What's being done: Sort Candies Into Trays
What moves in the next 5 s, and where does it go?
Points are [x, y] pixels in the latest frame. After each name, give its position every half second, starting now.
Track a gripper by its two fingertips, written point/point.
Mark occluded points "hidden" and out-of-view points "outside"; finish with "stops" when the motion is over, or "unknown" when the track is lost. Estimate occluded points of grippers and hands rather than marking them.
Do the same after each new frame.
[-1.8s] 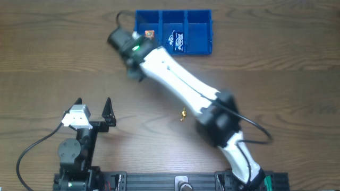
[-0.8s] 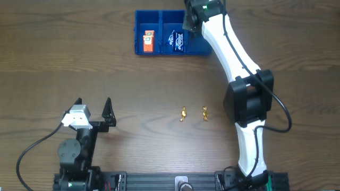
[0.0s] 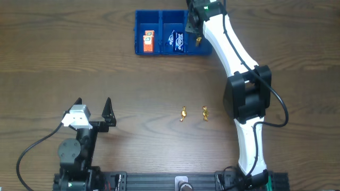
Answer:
gold wrapped candy: [183, 114] [183, 114] [183, 114] [183, 114] [183, 114] [183, 114] hidden hidden hidden [201, 46] [202, 45]
robot's right gripper: [194, 26]/[210, 29] [185, 45]/[209, 47] [171, 101]/[193, 99] [173, 114]/[193, 114] [175, 112]/[192, 113] [180, 113]/[187, 113] [181, 107]/[185, 107] [198, 26]/[203, 27] [198, 26]/[203, 27] [193, 26]/[208, 28] [203, 64]/[219, 66]

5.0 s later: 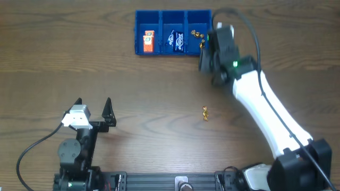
gold wrapped candy: [205, 113] [205, 113] hidden hidden hidden hidden hidden hidden [195, 39] stops
robot's right gripper: [203, 64]/[219, 66] [199, 110]/[213, 111] [200, 111]/[213, 113] [204, 112]/[209, 112] [205, 112]/[208, 112] [203, 31]/[207, 32] [201, 29]/[205, 29] [196, 26]/[208, 26] [201, 18]/[227, 20] [261, 29]/[296, 37] [255, 85]/[285, 93]

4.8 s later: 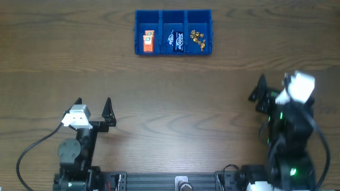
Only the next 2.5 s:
robot's right gripper: [262, 76]/[296, 85] [246, 85]/[275, 91] [246, 91]/[275, 94] [245, 94]/[273, 99] stops

